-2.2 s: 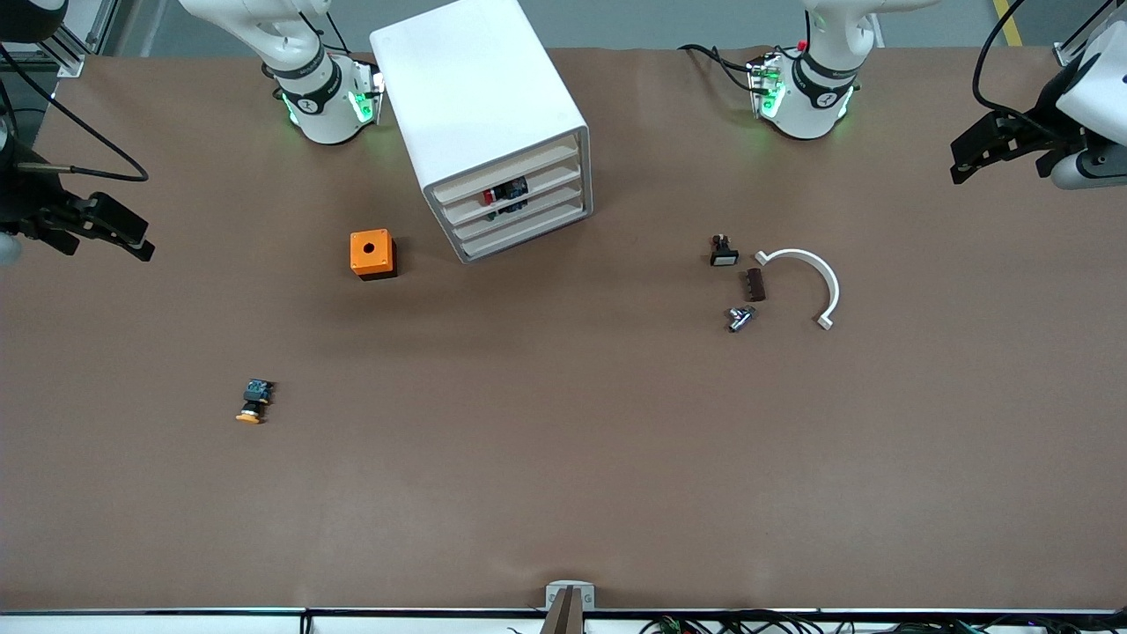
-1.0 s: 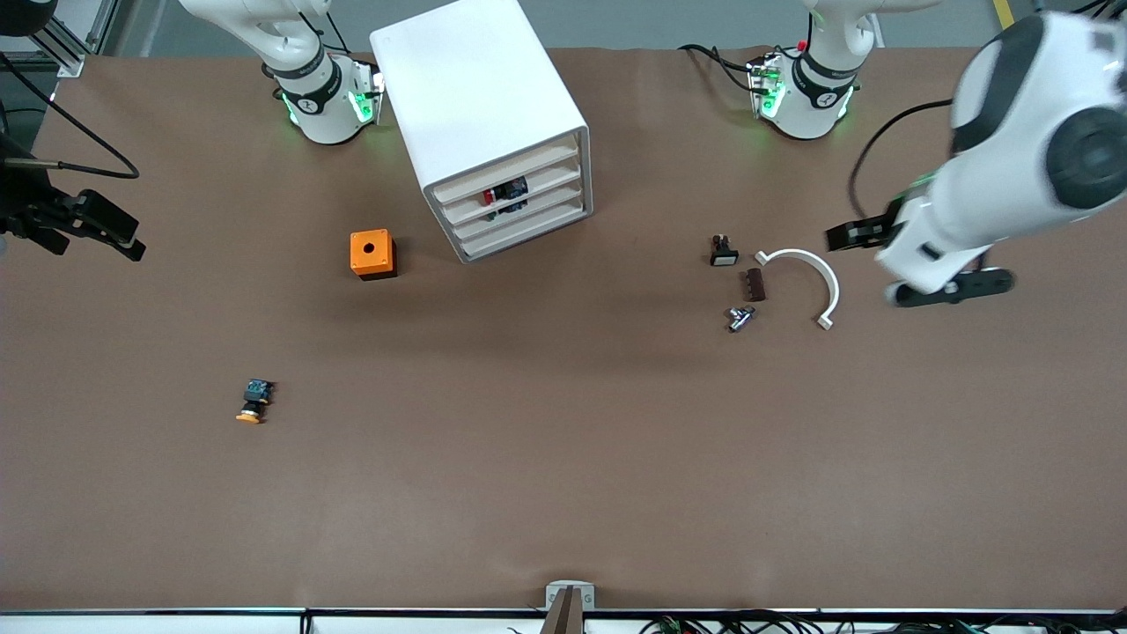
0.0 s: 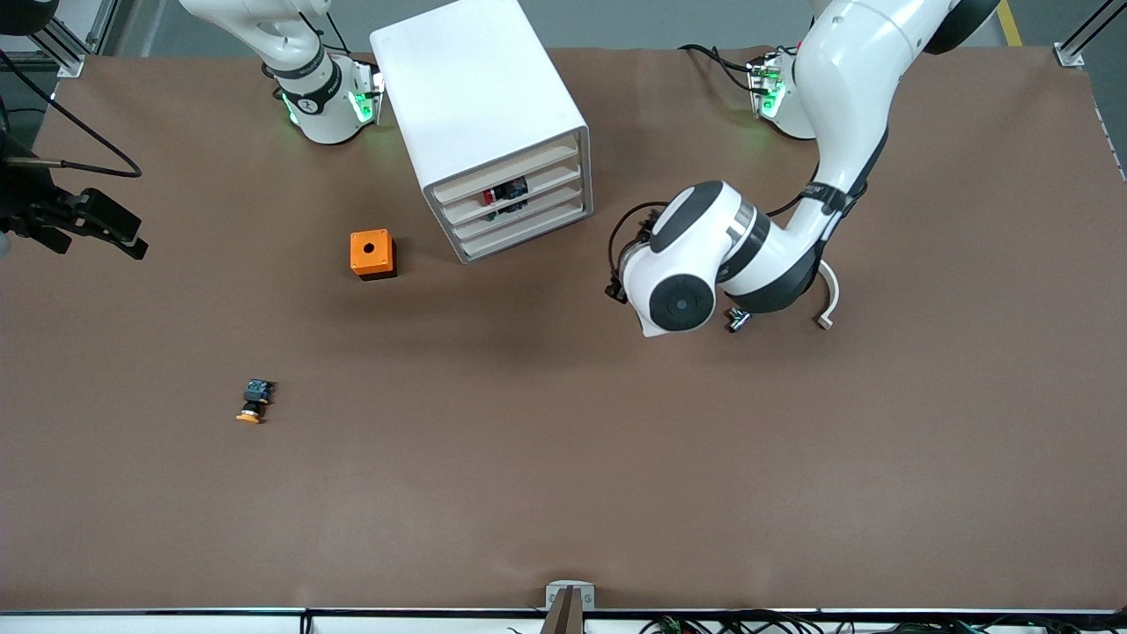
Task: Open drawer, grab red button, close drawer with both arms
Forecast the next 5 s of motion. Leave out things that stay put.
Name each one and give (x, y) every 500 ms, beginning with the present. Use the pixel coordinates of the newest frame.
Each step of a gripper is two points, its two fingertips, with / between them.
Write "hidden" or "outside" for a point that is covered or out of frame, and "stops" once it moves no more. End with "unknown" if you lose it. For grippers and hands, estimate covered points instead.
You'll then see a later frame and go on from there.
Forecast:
white drawer: (497, 151) (497, 151) (497, 151) (497, 151) (497, 155) (505, 174) (525, 219) stops
red push button: (505, 190) (505, 190) (505, 190) (505, 190) (507, 194) (517, 213) (538, 259) (539, 269) stops
robot's left gripper: (615, 268)/(640, 223) (579, 255)/(584, 211) (555, 234)/(549, 205) (543, 205)/(537, 182) (538, 185)/(535, 176) (548, 209)/(547, 204) (574, 265)/(572, 258) (576, 289)/(569, 254) (626, 328)/(623, 283) (685, 365)/(686, 317) (720, 381)/(727, 329)
robot's right gripper: (71, 247)/(141, 253) (75, 244)/(145, 249) (79, 242)/(148, 247) (86, 241)/(157, 245) (131, 236)/(195, 250) (226, 241)/(279, 268) (329, 240)/(373, 276) (433, 238)/(467, 280) (496, 246)/(523, 289) (526, 243)/(549, 284) (537, 250)/(552, 278)

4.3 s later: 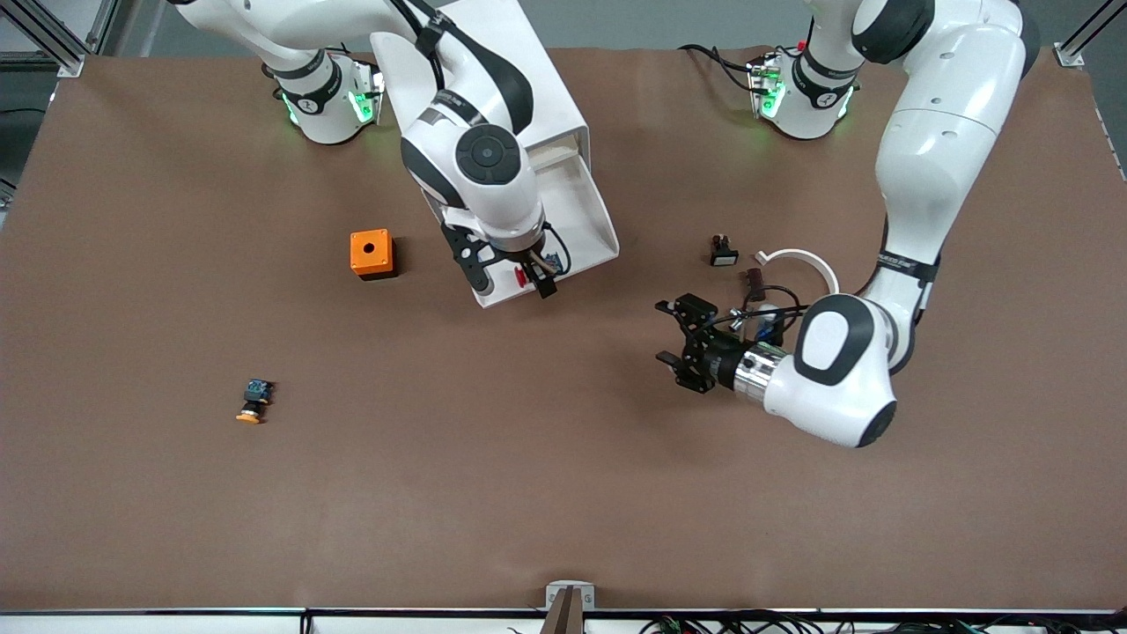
white drawer: (528, 227) (528, 227) (528, 227) (528, 227) (528, 227) (528, 227) (526, 221) (517, 202) (504, 169) (497, 151) (497, 151)
red push button: (539, 269) (539, 269) (539, 269) (515, 283) (456, 316) (365, 371) (306, 414) (295, 420) stops
robot's left gripper: (660, 349)/(658, 304) (709, 378)/(713, 328) (733, 388)/(746, 336) (737, 392)/(768, 350) (684, 377)/(727, 351) (610, 344)/(657, 326) (561, 311)/(606, 294) (541, 277)/(584, 258) (510, 233)/(550, 211) (503, 220)/(543, 199) (567, 312)/(609, 283)
robot's right gripper: (517, 244)/(541, 286) (533, 244)/(554, 282) (541, 256)/(551, 274) (533, 258)/(547, 275) (458, 291)/(478, 302) (341, 358)/(364, 362) (297, 406)/(318, 407) (281, 414)/(301, 415) (287, 405)/(306, 407) (268, 407)/(310, 411) (218, 405)/(271, 411)

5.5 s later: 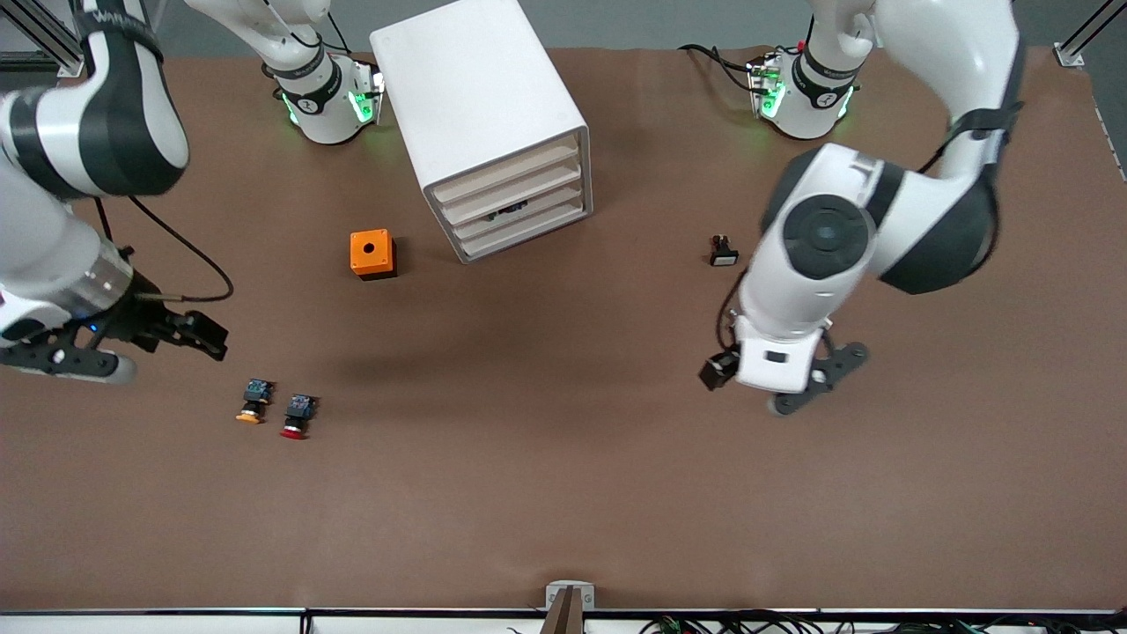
robot's left gripper: (718, 379)/(768, 344) (788, 365)/(846, 335) (854, 325)/(923, 300) (932, 277)/(1008, 260) (966, 227)/(1040, 213) (956, 219)/(1032, 209) (937, 192)/(1015, 184) (946, 217)/(1023, 207) (944, 215)/(1022, 208) (942, 211)/(1022, 206) (940, 207)/(1020, 202)
robot's right gripper: (158, 348)/(221, 355) (126, 263)/(194, 273) (90, 242)/(160, 250) (66, 226)/(139, 233) (50, 239)/(125, 246) (55, 260)/(129, 267) stops

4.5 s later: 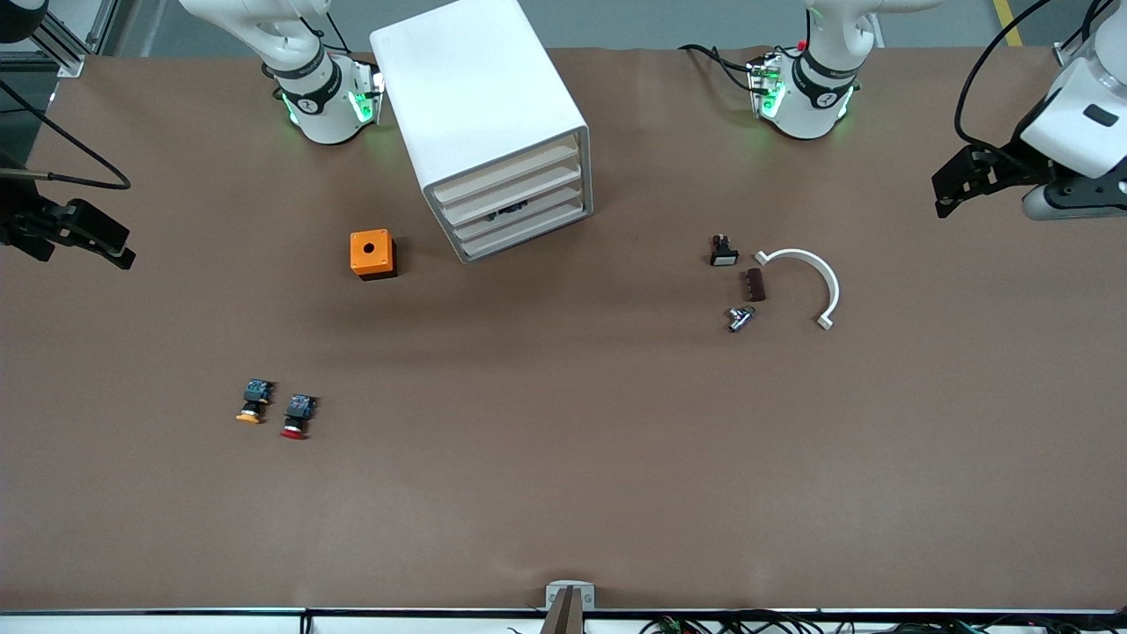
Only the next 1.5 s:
robot's left gripper: (941, 211)/(1021, 205) (940, 206)/(1020, 201) (946, 202)/(1026, 195) (961, 193)/(1042, 185)

